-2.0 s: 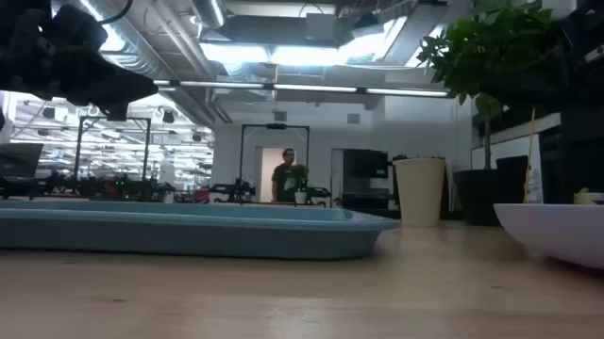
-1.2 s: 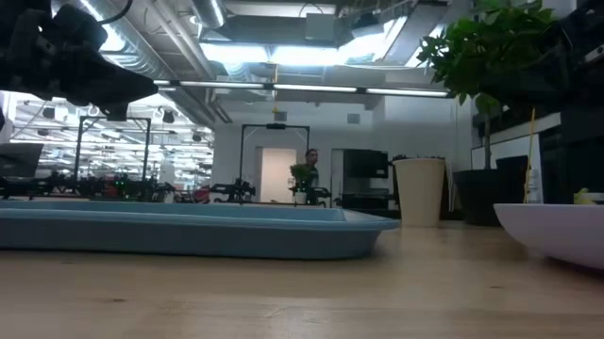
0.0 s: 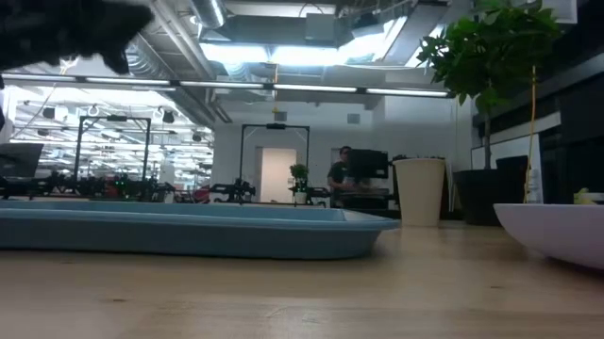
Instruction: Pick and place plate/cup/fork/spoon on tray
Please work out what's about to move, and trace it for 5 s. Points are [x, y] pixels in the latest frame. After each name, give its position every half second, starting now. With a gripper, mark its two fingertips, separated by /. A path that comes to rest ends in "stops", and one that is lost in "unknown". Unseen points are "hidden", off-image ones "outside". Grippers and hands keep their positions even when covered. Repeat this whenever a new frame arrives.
robot's left gripper: [153, 15]/[150, 10] [176, 25]/[176, 21] [224, 108]/[227, 108] [216, 185]/[218, 185] [220, 211]/[223, 212] [237, 198]/[240, 199] [254, 196]/[258, 196] [284, 203]/[289, 203] [265, 214]/[269, 215] [236, 217]/[240, 218] [217, 207]/[221, 209]

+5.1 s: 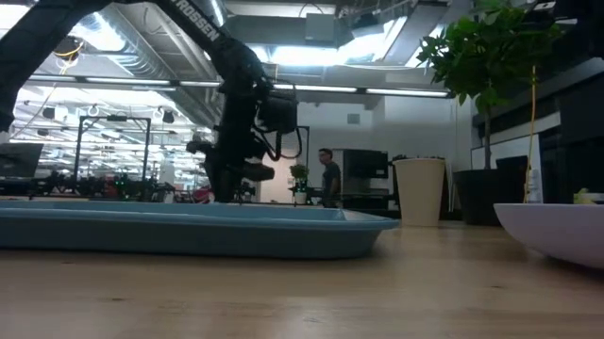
robot's left gripper: [218, 200]/[222, 202] [201, 197]/[205, 199] [218, 201]/[223, 202] [212, 206]/[217, 207] [197, 219]/[201, 220] [197, 220]/[199, 220] [201, 184]/[201, 184] [209, 179]/[211, 179] [203, 188]/[209, 191] [196, 214]/[203, 216] [198, 216]/[201, 217]

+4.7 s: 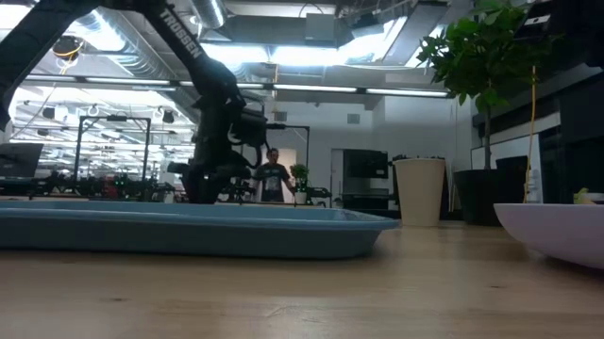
fork with wooden handle: hidden hidden hidden [91, 181] [77, 195] [49, 207] [38, 208] stops
robot's left gripper: [196, 217]/[203, 219] [206, 205]/[208, 206] [169, 159]/[171, 160] [111, 173]/[111, 176] [63, 208]/[69, 209] outside/[6, 216] outside outside [37, 180]/[51, 181] [204, 122]/[212, 121] [205, 130]/[212, 130]

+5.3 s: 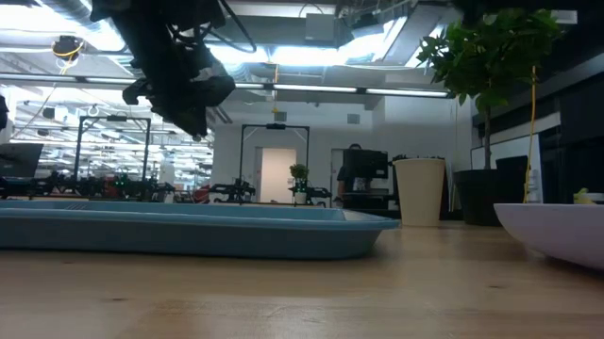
beige cup: [420, 191] [420, 191] [420, 191] [420, 191] [420, 191] [416, 191] [412, 191] [412, 191] [407, 191] [399, 191] [399, 191]
robot's left gripper: [199, 134]/[206, 134] [232, 123]/[237, 123] [322, 99]/[326, 96] [376, 122]/[379, 122] [360, 129]/[364, 130] [360, 130]/[364, 131] [360, 130]/[364, 131] [358, 133]/[362, 133] [358, 133]/[362, 133] [361, 130]/[365, 131] [388, 105]/[389, 106]
robot's right gripper: outside [419, 79]/[419, 80] [445, 121]/[447, 124] [471, 147]/[475, 148] [466, 177]/[471, 178] [439, 182]/[443, 182] [438, 183]/[442, 183] [438, 183]/[442, 184] [429, 178]/[433, 179] [415, 168]/[417, 171] [435, 187]/[438, 190]

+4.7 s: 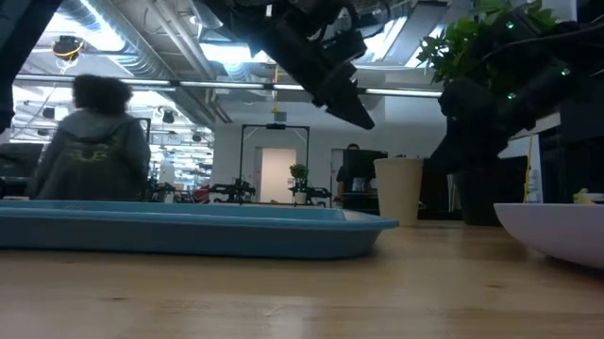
beige cup: [399, 191] [399, 191] [399, 191] [384, 191] [369, 190] [367, 189] [362, 186] [364, 186] [369, 188] stops
robot's left gripper: [372, 126]/[374, 126] [389, 118]/[390, 120] [372, 116]/[373, 119] [373, 115]/[374, 118] [354, 131]/[354, 133] [370, 129]/[367, 131] [363, 160]/[360, 163] [366, 157]/[363, 160] [378, 131]/[376, 134] [368, 146]/[365, 147] [367, 154]/[364, 156]
robot's right gripper: [422, 176]/[424, 180] [434, 185]/[437, 188] [436, 175]/[441, 175] [412, 181]/[416, 182] [387, 164]/[389, 167] [399, 182]/[401, 186] stops

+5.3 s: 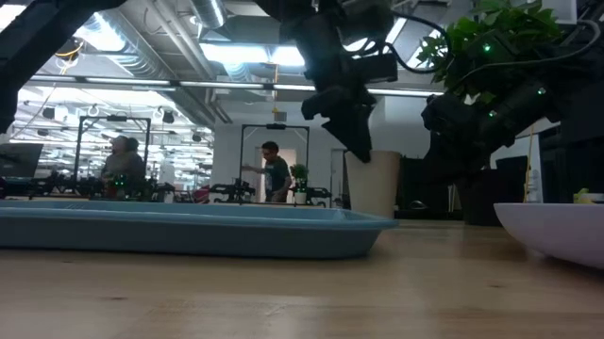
beige cup: [372, 188] [363, 155] [240, 128] [186, 148] [141, 166] [133, 171] [136, 178] stops
robot's left gripper: [371, 159]/[368, 161] [361, 137]/[361, 137] [244, 105]/[244, 105] [186, 97]/[186, 97] [146, 136]/[146, 136] [139, 143]/[139, 143] [143, 141]/[142, 141] [136, 138]/[135, 138] [172, 99]/[172, 98] [138, 99]/[137, 99] [109, 101]/[109, 101]
robot's right gripper: [405, 191]/[407, 195] [406, 192]/[408, 196] [408, 194]/[410, 198] [408, 194]/[410, 198] [406, 193]/[409, 196] [407, 193]/[409, 197] [407, 193]/[409, 197] [407, 193]/[409, 197] [394, 176]/[397, 180] [328, 85]/[330, 89] [329, 187]/[333, 189]

